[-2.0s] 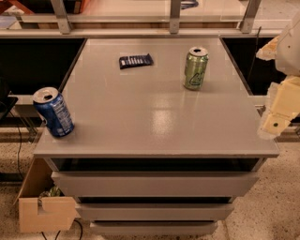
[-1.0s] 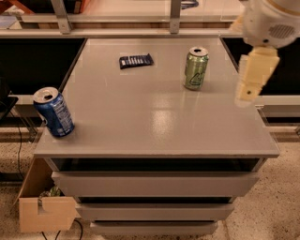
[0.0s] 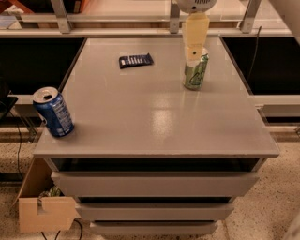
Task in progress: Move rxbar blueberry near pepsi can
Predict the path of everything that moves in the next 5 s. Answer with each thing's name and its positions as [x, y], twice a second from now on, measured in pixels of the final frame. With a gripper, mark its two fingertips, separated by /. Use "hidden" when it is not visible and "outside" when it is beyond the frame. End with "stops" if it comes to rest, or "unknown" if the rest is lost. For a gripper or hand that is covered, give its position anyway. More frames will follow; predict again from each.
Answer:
robot gripper: [192, 65]/[184, 4] [188, 62]/[180, 2] [179, 56]/[173, 1] [160, 52]/[156, 1] [143, 53]/[139, 3] [135, 62]/[131, 14] [129, 71]/[127, 26] [128, 73]/[126, 29] [130, 75]/[127, 35] [134, 80]/[131, 42] [137, 83]/[135, 47]

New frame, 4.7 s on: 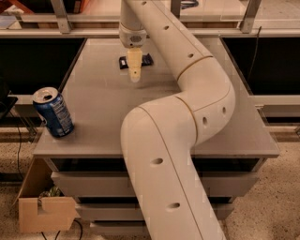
dark blue snack bar: [136, 61] [136, 61] [136, 61] [136, 61] [136, 61] [136, 64] [136, 66] [137, 68] [137, 69] stops
robot gripper: [135, 81]/[133, 44] [137, 84]/[135, 49] [139, 85]/[137, 51] [140, 86]/[139, 53] [141, 86]/[139, 54] [141, 86]/[139, 58] [141, 85]/[139, 61] [140, 84]/[139, 62] [140, 84]/[139, 63] [139, 82]/[139, 66] [138, 79]/[138, 66]

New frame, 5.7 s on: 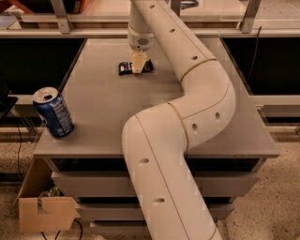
dark blue snack bar: [136, 67] [137, 60] [136, 52] [130, 46] [120, 45] [109, 49] [104, 54] [97, 58] [94, 66] [97, 78] [96, 87]
robot gripper: [137, 73]/[137, 65] [138, 60]/[137, 55] [136, 50]/[135, 46] [128, 43]/[125, 40] [118, 41]/[115, 37] [108, 45]/[104, 41] [103, 50]/[99, 45] [96, 54]/[91, 49] [92, 61]/[87, 57] [95, 73]/[90, 68] [94, 82]/[89, 76]

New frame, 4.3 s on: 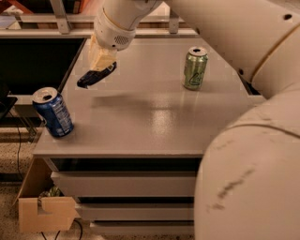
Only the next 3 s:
dark blue snack bar: [97, 75] [96, 84] [97, 89] [95, 93] [96, 99] [100, 106] [103, 113]
robot gripper: [95, 71]/[91, 65] [94, 79]/[90, 73] [95, 84]/[90, 79] [92, 87]/[86, 82] [94, 95]/[82, 75] [98, 107]/[78, 63] [102, 118]/[73, 52]

